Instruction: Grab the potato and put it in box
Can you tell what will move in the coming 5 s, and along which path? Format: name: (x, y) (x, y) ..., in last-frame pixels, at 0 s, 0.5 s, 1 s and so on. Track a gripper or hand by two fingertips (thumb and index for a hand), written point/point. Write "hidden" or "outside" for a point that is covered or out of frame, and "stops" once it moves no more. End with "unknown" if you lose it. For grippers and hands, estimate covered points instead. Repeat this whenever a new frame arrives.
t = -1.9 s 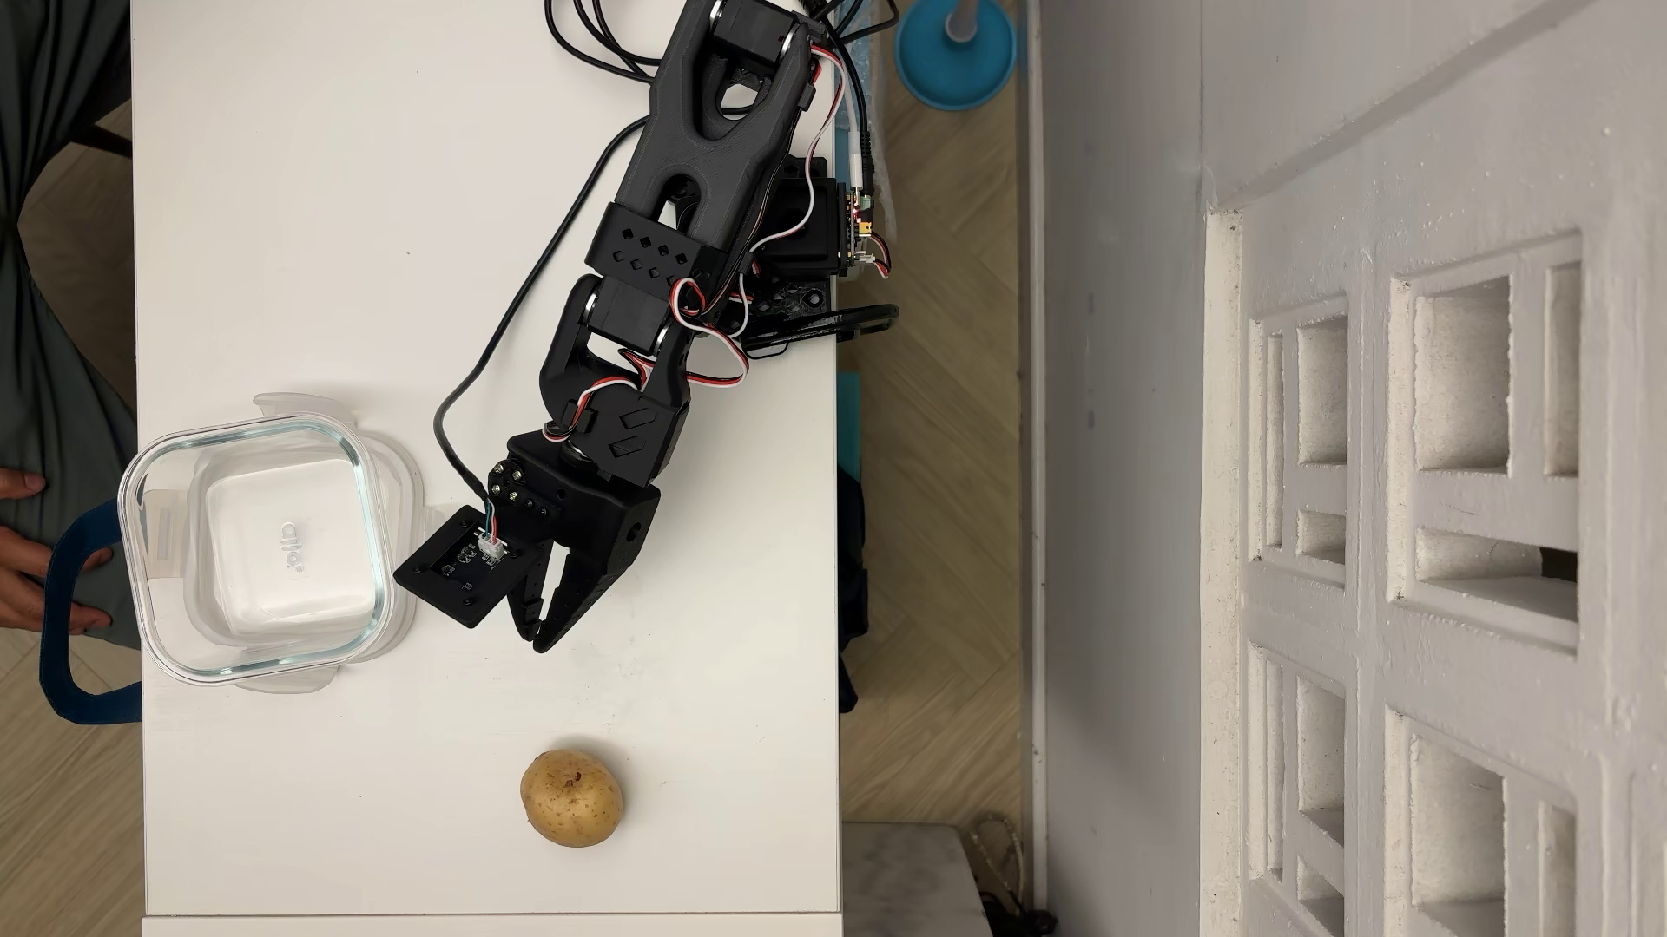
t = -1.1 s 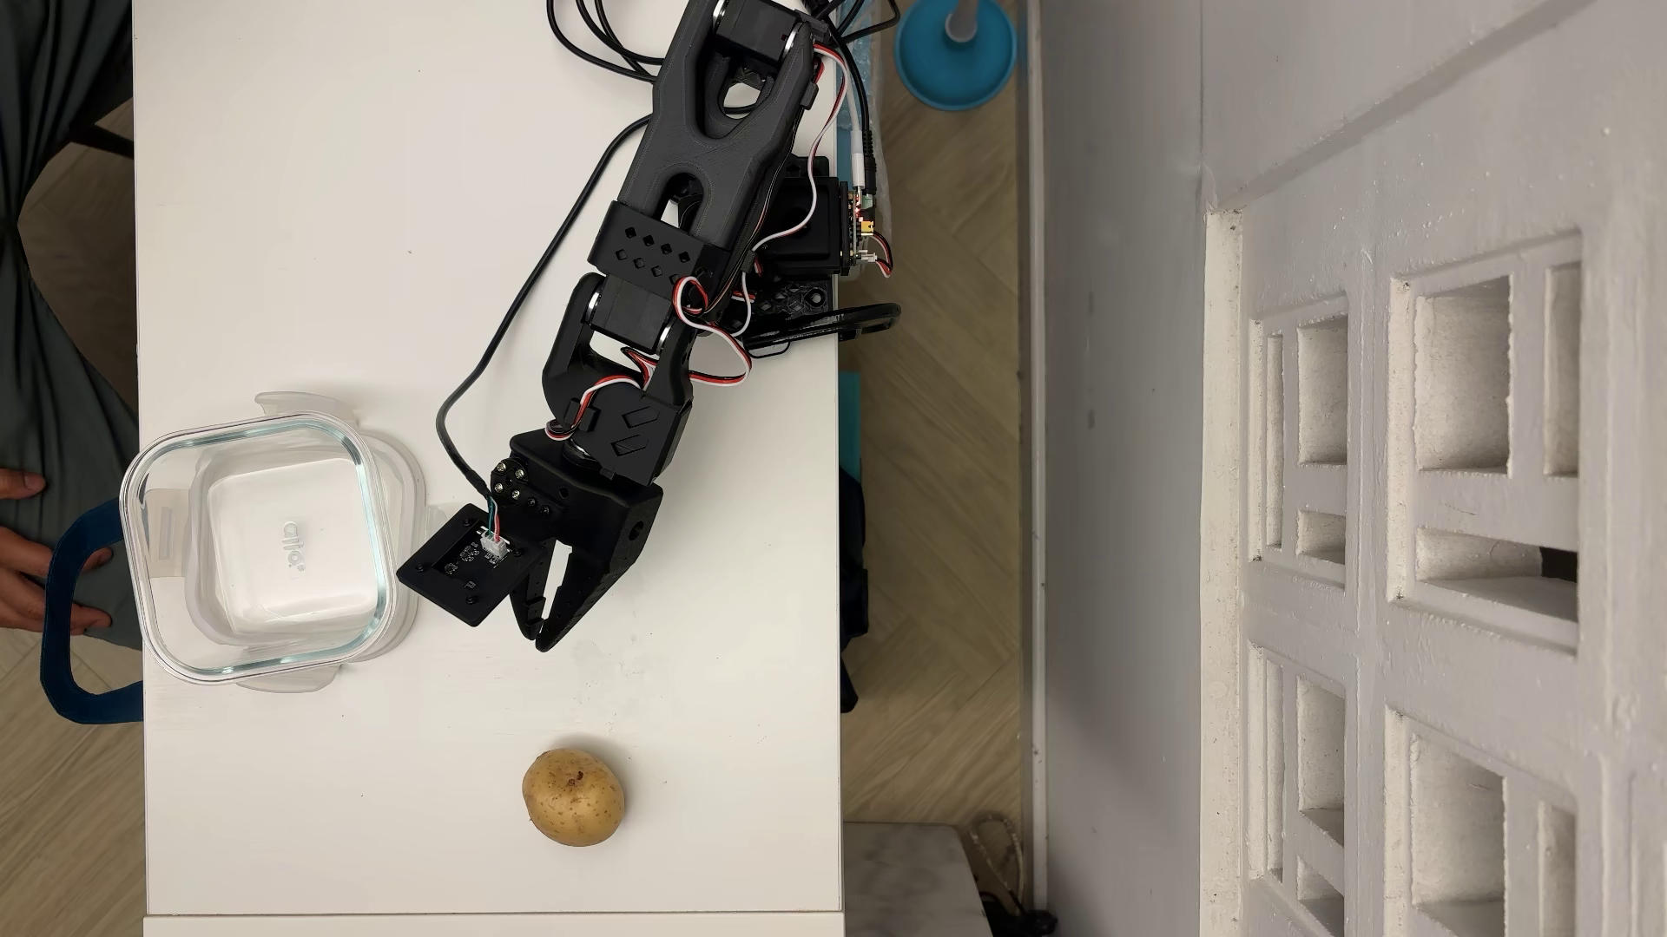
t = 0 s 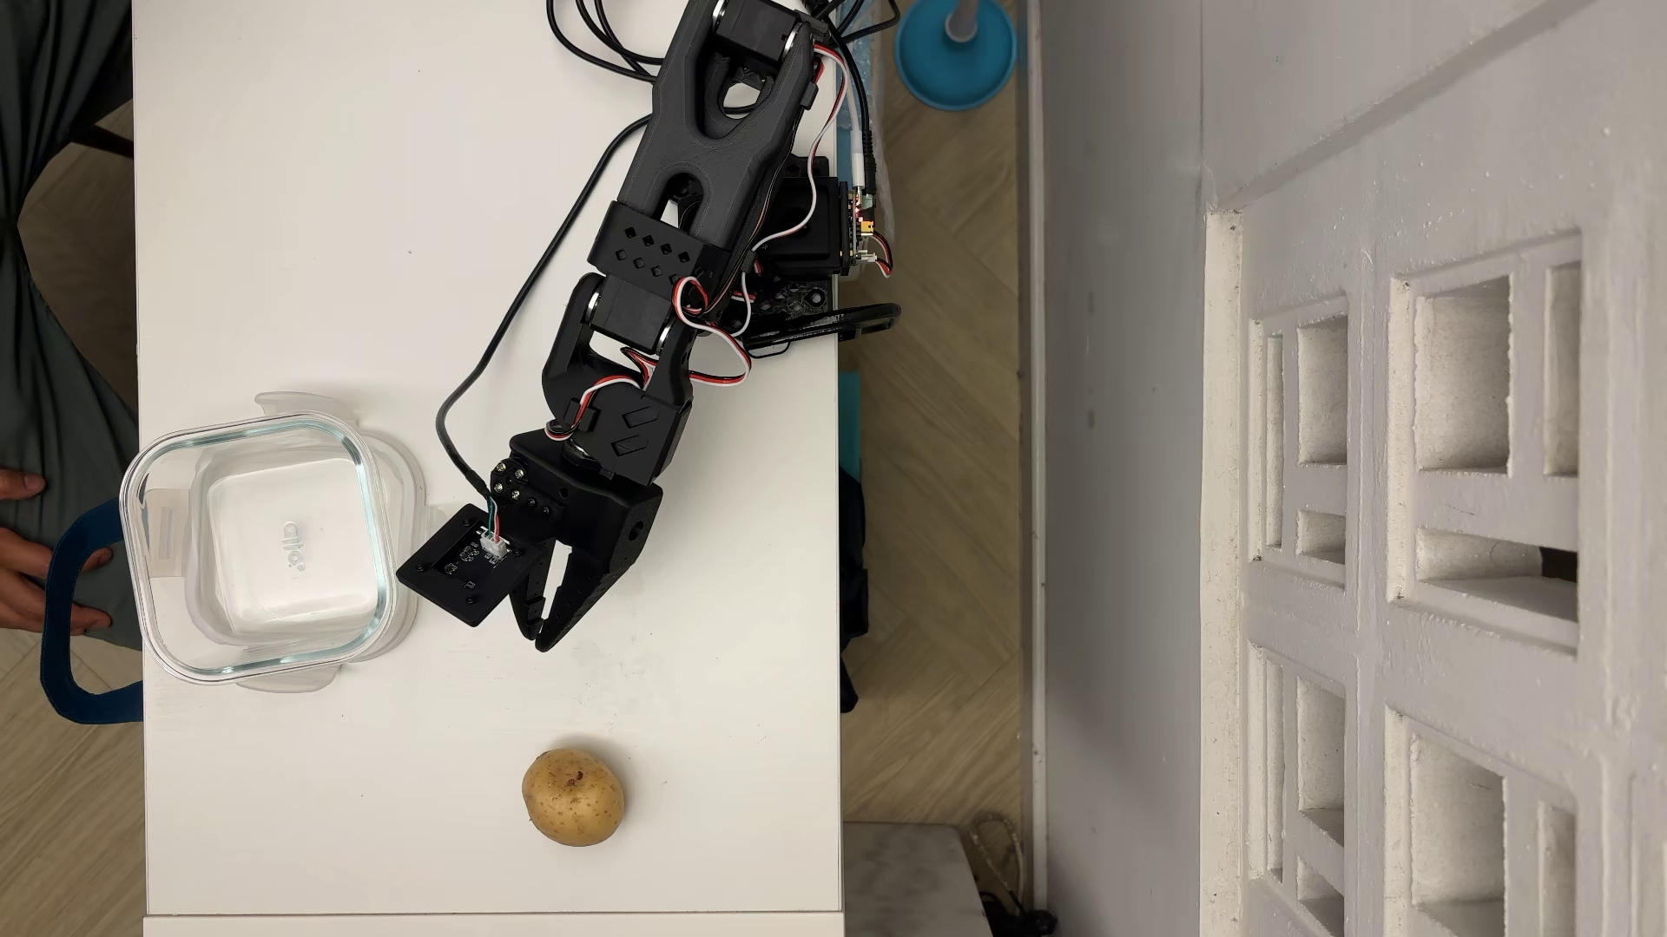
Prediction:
black robot gripper: (544, 648)/(529, 638) (544, 648)/(529, 638) (544, 648)/(530, 636) (555, 645)/(537, 632) (594, 656)/(565, 640) (607, 659)/(511, 625) (603, 730)/(500, 695) (612, 787)/(504, 752) (614, 812)/(503, 775) (609, 830)/(502, 788) (616, 830)/(512, 789)
human hand: (42, 484)/(107, 554) (47, 401)/(130, 468) outside outside outside outside outside outside outside outside outside

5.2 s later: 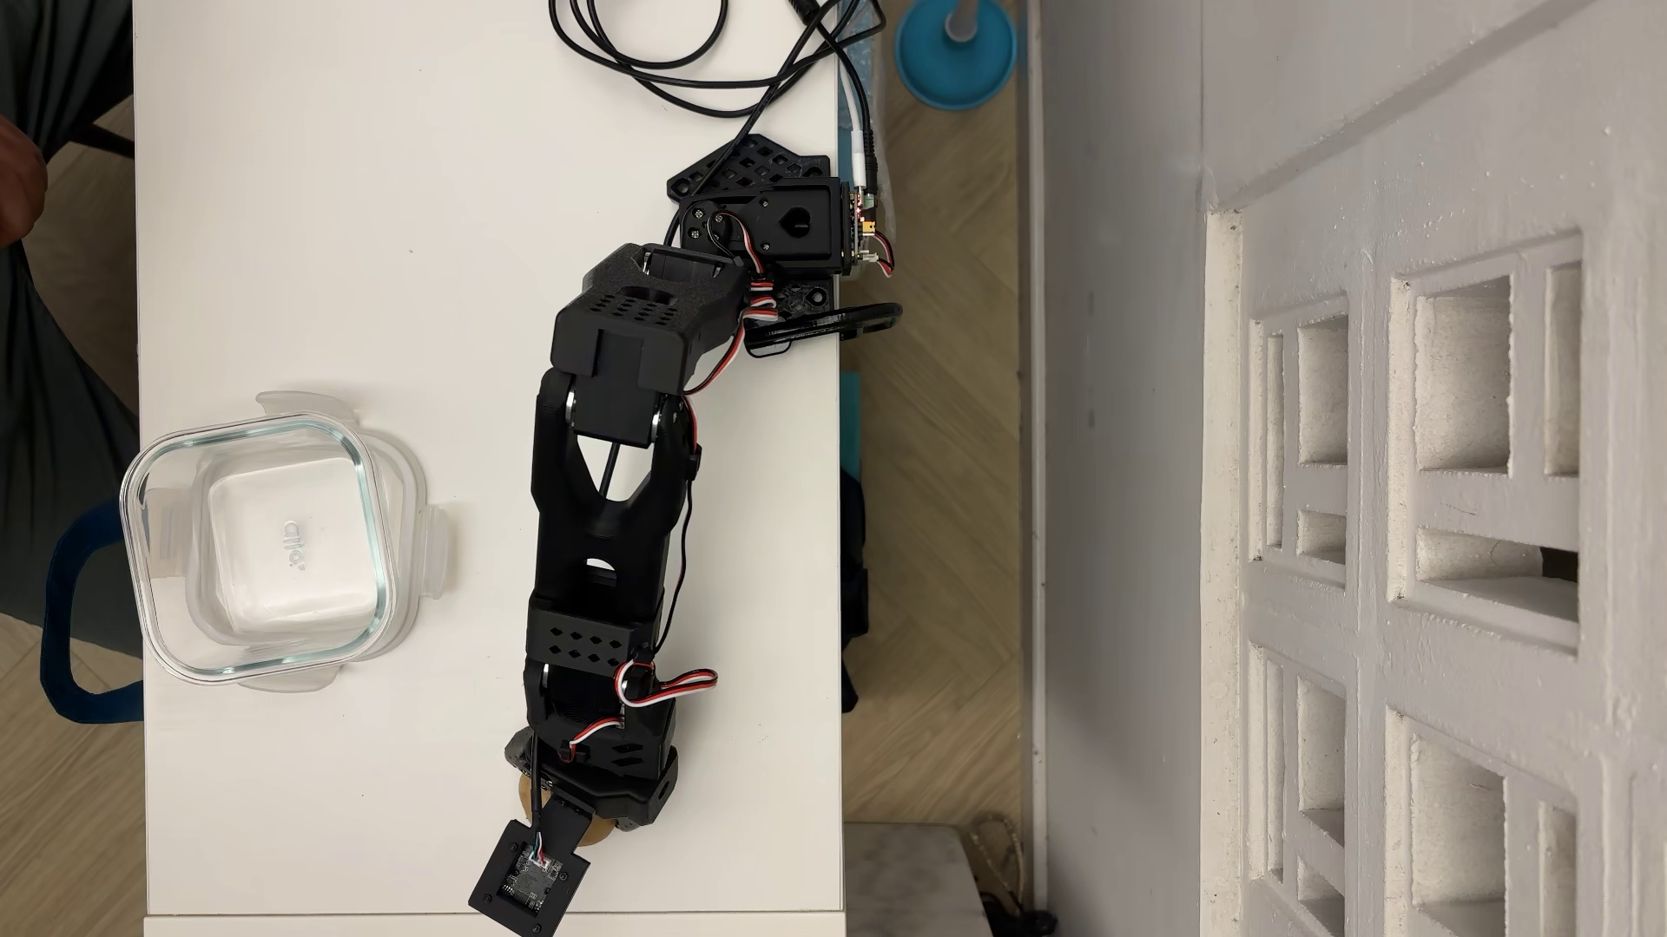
yellow-brown potato: (573, 796) (573, 807) (563, 833) (399, 726) (279, 575) (244, 529) (269, 535) (297, 541) (323, 549) stops
black robot gripper: (622, 822)/(518, 783) (617, 828)/(529, 791) (604, 859)/(521, 817) (435, 765)/(365, 700) (302, 624)/(256, 538) (263, 576)/(229, 487) (290, 582)/(245, 496) (318, 593)/(258, 508) (318, 596)/(245, 479) (357, 640)/(276, 547) (517, 627)/(454, 576)

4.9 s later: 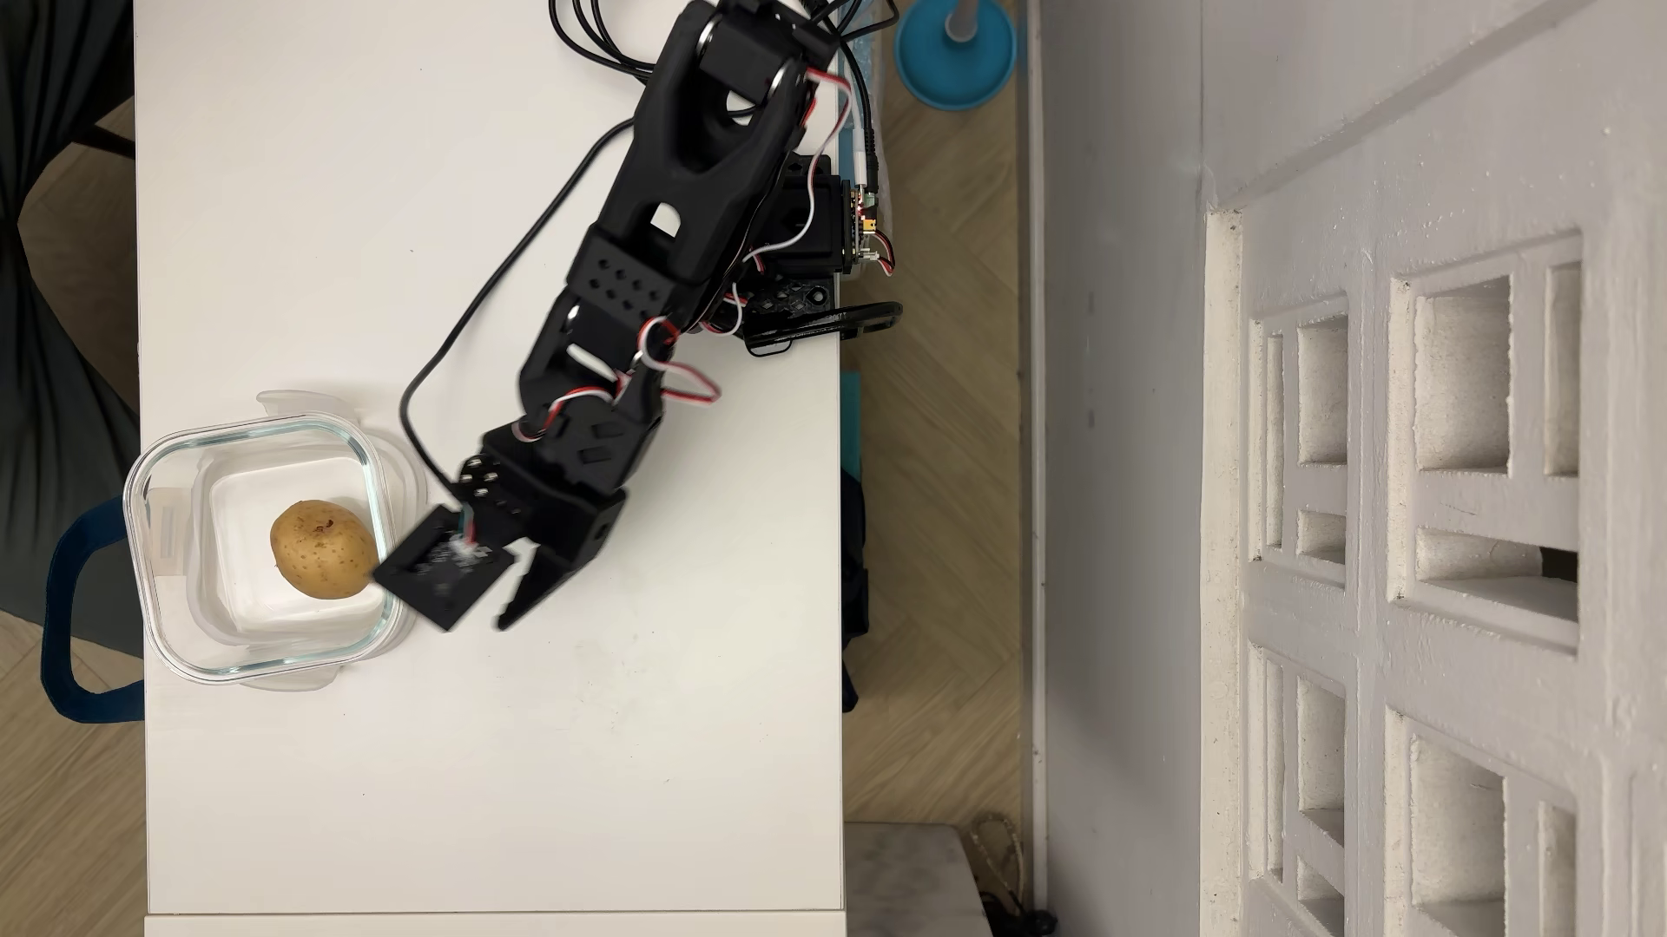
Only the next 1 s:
black robot gripper: (500, 627)/(430, 567) (583, 627)/(550, 612) (628, 583)/(609, 573)
human hand: outside (11, 52)/(5, 120) (37, 78)/(8, 151)

